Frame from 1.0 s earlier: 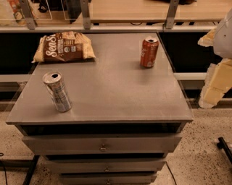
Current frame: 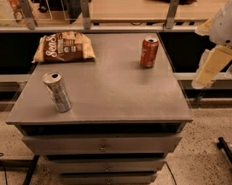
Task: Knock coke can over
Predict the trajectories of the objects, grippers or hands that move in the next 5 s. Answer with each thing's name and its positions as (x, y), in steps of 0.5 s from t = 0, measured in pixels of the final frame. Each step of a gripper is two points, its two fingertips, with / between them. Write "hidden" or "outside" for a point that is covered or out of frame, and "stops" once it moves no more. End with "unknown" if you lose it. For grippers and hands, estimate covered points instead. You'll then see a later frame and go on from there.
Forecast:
red coke can: (149, 52) (149, 52) (149, 52) (149, 52) (149, 52) (149, 52) (149, 52) (149, 52) (149, 52) (145, 53) (144, 51)
robot gripper: (196, 86)/(196, 31) (190, 73)/(196, 25) (183, 72)/(190, 27) (178, 70)/(188, 28) (171, 66)/(186, 29) (162, 62)/(179, 32) (152, 61)/(170, 37) (144, 59)/(160, 36) (137, 58)/(152, 34) (133, 54)/(144, 37) (132, 52)/(140, 37)

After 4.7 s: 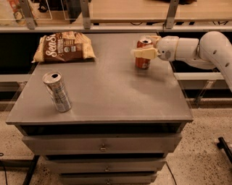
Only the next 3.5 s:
red coke can: (144, 53) (144, 50) (144, 47) (144, 46) (143, 49) (141, 53) (139, 58) (136, 64)
robot gripper: (132, 52)/(141, 38) (132, 51)/(140, 37) (132, 50)/(138, 36) (132, 53)/(135, 36) (133, 60)/(132, 41) (136, 67)/(132, 45) (141, 72)/(134, 47) (146, 78)/(136, 48)

